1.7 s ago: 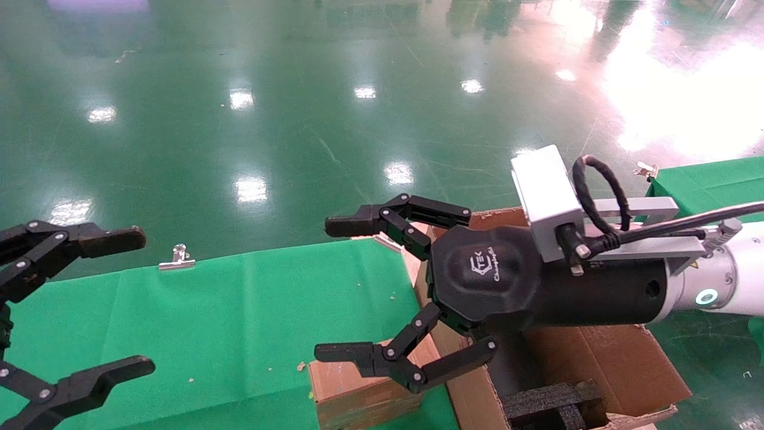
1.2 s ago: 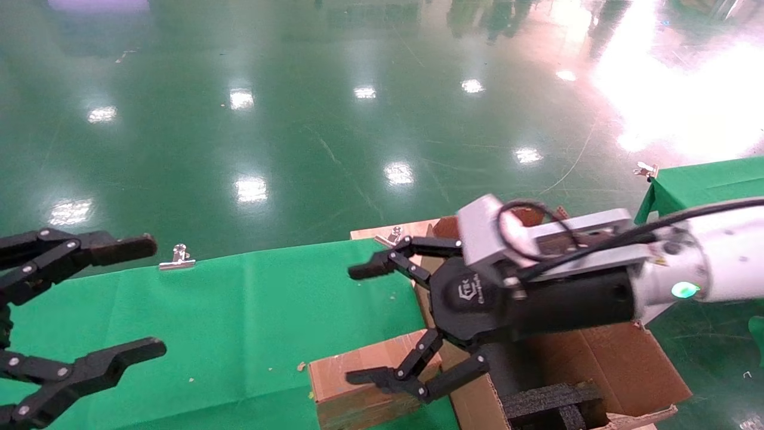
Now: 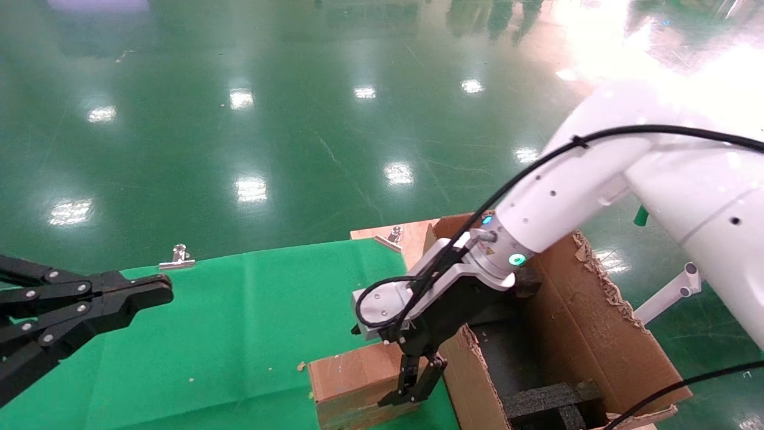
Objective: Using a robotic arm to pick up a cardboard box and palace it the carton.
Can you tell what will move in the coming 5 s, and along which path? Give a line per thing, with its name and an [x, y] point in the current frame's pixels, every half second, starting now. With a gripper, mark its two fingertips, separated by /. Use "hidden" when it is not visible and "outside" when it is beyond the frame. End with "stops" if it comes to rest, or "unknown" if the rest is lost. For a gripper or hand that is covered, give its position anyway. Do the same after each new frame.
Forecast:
small brown cardboard box: [371, 382] [371, 382] [371, 382] [371, 382] [371, 333] [385, 281] [466, 233] [577, 251] [602, 306] [599, 301] [596, 297]
robot's left gripper: [77, 321]/[76, 311] [77, 319]/[76, 312] [76, 329]/[74, 303] [65, 360]/[61, 281] [47, 386]/[44, 268] [42, 392]/[40, 265] stops
robot's right gripper: [381, 397]/[361, 339] [391, 392]/[365, 341] [391, 391]/[365, 342] [383, 386]/[366, 352] [378, 356]/[370, 339] [398, 264]/[391, 249] [489, 220]/[484, 206] [598, 249]/[595, 236] [625, 295]/[624, 284] [615, 287]/[618, 279] [606, 285]/[610, 279]

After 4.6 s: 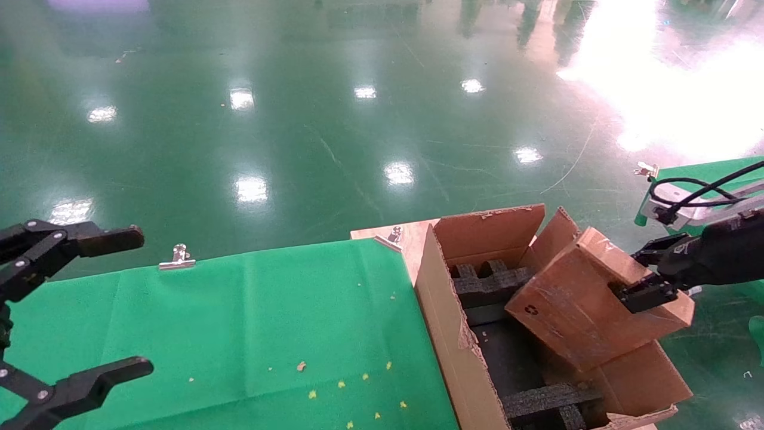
small brown cardboard box: [598, 300] [596, 296] [592, 315] [593, 296] [591, 303] [581, 315] [573, 325] [567, 330] [566, 332] [565, 333] [553, 343]
robot's right gripper: [611, 285]/[615, 277] [604, 287]/[608, 281] [601, 289]/[608, 287] [599, 278]/[606, 276] [596, 284]/[604, 282] [585, 298]/[593, 296] [570, 309]/[576, 307] [563, 318]/[569, 316] [561, 322]/[568, 319] [560, 322]/[569, 319] [557, 318]/[576, 311]

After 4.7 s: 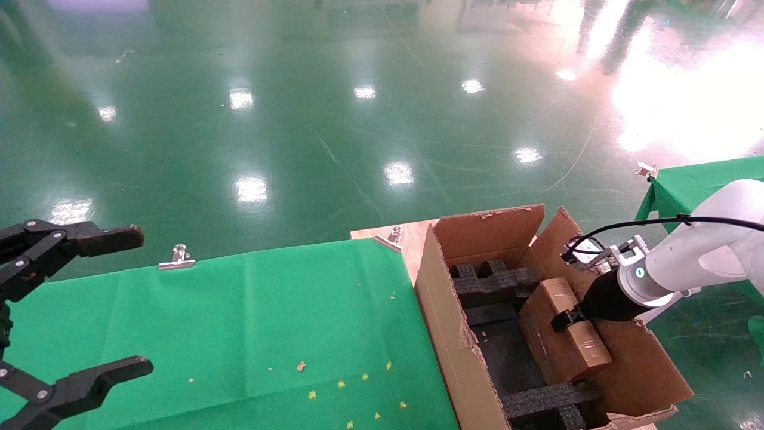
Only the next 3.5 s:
small brown cardboard box: [565, 333] [546, 350] stops
robot's right gripper: [559, 321]/[572, 317] [552, 306]/[577, 297] [515, 239]/[546, 225] [461, 221]/[490, 204] [420, 235]/[447, 213] [358, 264]/[380, 226] [319, 292]/[336, 233] [314, 321]/[324, 235]

